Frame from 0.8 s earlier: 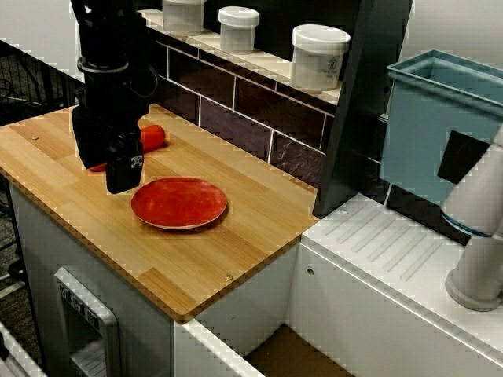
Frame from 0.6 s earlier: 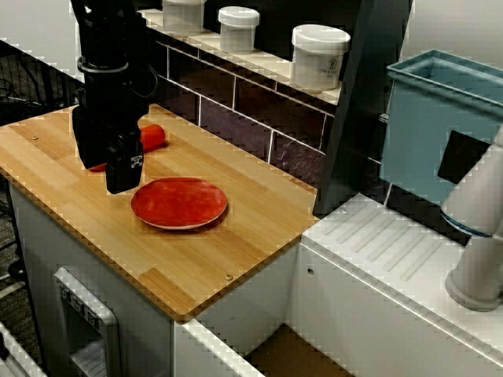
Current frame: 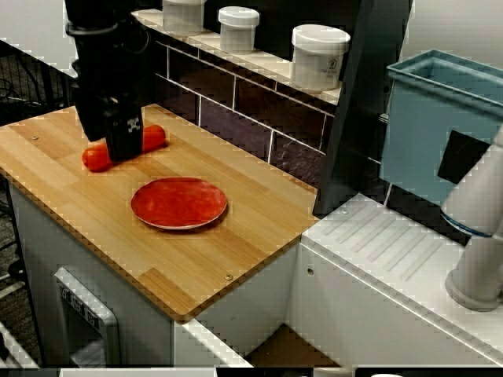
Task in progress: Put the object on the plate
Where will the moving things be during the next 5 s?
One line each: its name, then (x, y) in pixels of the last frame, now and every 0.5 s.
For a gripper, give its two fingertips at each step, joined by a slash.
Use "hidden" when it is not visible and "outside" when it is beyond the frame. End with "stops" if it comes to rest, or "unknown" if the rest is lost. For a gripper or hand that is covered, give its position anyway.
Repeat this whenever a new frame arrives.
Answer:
red sausage: (125, 148) (125, 148) (125, 148) (125, 148) (125, 148) (125, 148) (125, 148) (125, 148) (125, 148) (124, 147) (128, 131)
black robot gripper: (96, 138)/(126, 158) (111, 105)/(139, 122) (123, 79)/(150, 95) (126, 66)/(152, 82) (107, 82)/(134, 97) (103, 112)/(131, 124) (104, 126)/(132, 140) (103, 136)/(131, 152) (104, 143)/(131, 160) (106, 146)/(128, 160) (109, 131)/(130, 145)

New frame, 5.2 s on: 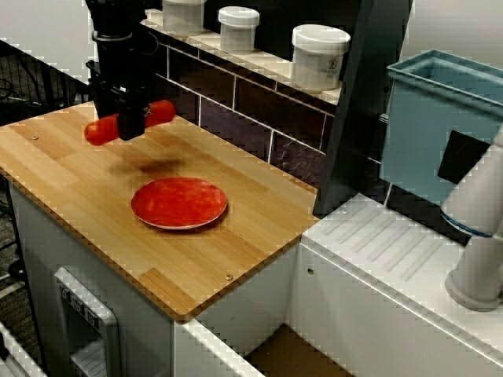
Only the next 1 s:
red sausage: (130, 123) (151, 124) (165, 142)
black robot gripper: (110, 124)/(132, 137) (131, 127)/(154, 142) (145, 145)/(168, 160)

